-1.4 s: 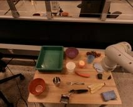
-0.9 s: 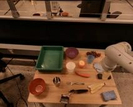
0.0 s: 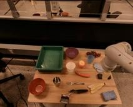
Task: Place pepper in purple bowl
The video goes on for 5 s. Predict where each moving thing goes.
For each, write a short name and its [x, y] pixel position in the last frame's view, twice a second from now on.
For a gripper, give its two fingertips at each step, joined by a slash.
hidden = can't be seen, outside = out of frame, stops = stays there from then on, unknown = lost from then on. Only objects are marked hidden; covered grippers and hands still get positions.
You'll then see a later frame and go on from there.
robot's right gripper: [104, 78]/[100, 63] [104, 78]/[100, 63] [104, 78]/[100, 63] [104, 78]/[100, 63] [104, 78]/[100, 63] [104, 78]/[100, 63] [104, 78]/[100, 63] [104, 78]/[100, 63] [104, 78]/[100, 63] [104, 82]/[98, 66] [102, 83]/[95, 68]

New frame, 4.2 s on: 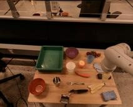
robot's right gripper: [104, 80]/[100, 64] [103, 82]/[96, 67] [102, 84]/[94, 69] [99, 86]/[90, 71] [97, 87]/[86, 73] [96, 90]/[84, 76] [94, 91]/[81, 78] [90, 92]/[77, 79] [87, 91]/[74, 79] [84, 92]/[71, 80] [81, 93]/[68, 83]

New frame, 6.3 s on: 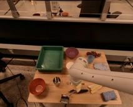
robot's right gripper: [78, 90]/[68, 77] [79, 85]/[70, 73] [80, 83]/[73, 70] [82, 80]/[75, 67] [85, 80]/[79, 66] [86, 80]/[79, 68] [86, 81]/[80, 68] [85, 80]/[80, 68] [86, 79]/[82, 67] [87, 79]/[84, 67] [87, 78]/[85, 70]

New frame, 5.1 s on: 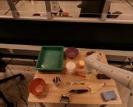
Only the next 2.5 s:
orange-red chili pepper: [82, 75] [82, 75] [82, 74] [84, 73] [86, 71] [86, 69]
robot's right gripper: [87, 78]/[86, 70] [86, 74]/[86, 73] [87, 73]/[86, 73] [89, 72]/[89, 71] [91, 70]/[91, 70] [93, 69]/[93, 68]

